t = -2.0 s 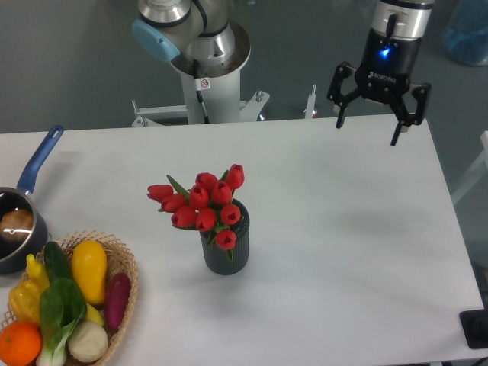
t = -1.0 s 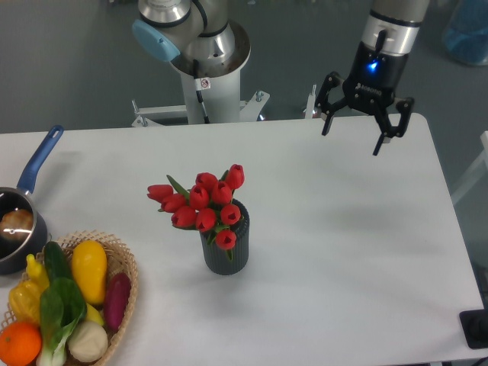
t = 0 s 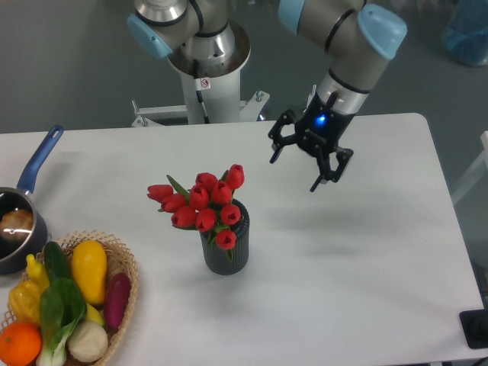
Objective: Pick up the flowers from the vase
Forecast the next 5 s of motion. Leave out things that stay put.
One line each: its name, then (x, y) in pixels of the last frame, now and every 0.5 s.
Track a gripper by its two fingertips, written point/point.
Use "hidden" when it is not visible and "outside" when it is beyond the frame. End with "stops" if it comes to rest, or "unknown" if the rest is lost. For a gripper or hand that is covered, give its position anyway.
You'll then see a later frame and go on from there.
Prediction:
gripper: (309, 190)/(272, 164) (288, 195)/(253, 167) (271, 202)/(236, 172) (260, 208)/(226, 177) (256, 217)/(223, 184) (251, 222)/(218, 189) (248, 225)/(216, 191) (241, 226)/(212, 196) (235, 224)/(215, 202) (232, 222)/(218, 206) (231, 220)/(218, 206)

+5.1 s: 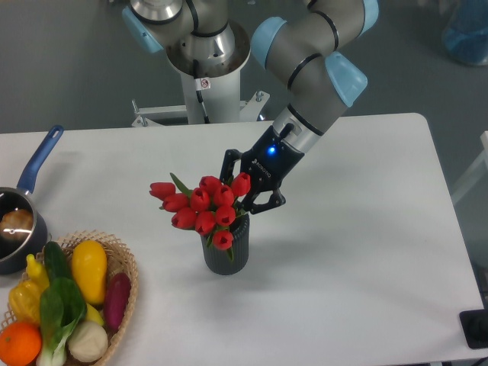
red tulip bouquet: (207, 213) (206, 213) (208, 207) (212, 198) (220, 186) (231, 172) (243, 159) (254, 144) (280, 125) (325, 112) (364, 130)
gripper: (231, 220)/(219, 206) (228, 219)/(216, 206) (230, 216)/(218, 204) (231, 208)/(220, 197) (238, 194)/(226, 184) (249, 186)/(236, 175) (254, 171)/(241, 162) (261, 157)/(248, 148) (280, 141)/(266, 131) (323, 129)/(309, 120) (366, 145)/(351, 138)

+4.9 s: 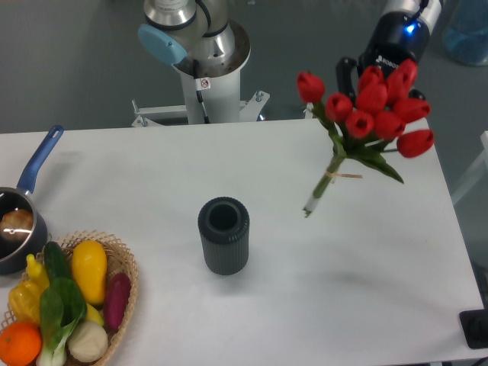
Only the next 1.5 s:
red tulip bouquet: (364, 126) (367, 156) (360, 161) (356, 163)
gripper: (365, 141)/(351, 134) (373, 171)/(359, 166) (368, 173)/(355, 168) (361, 175)/(347, 169)

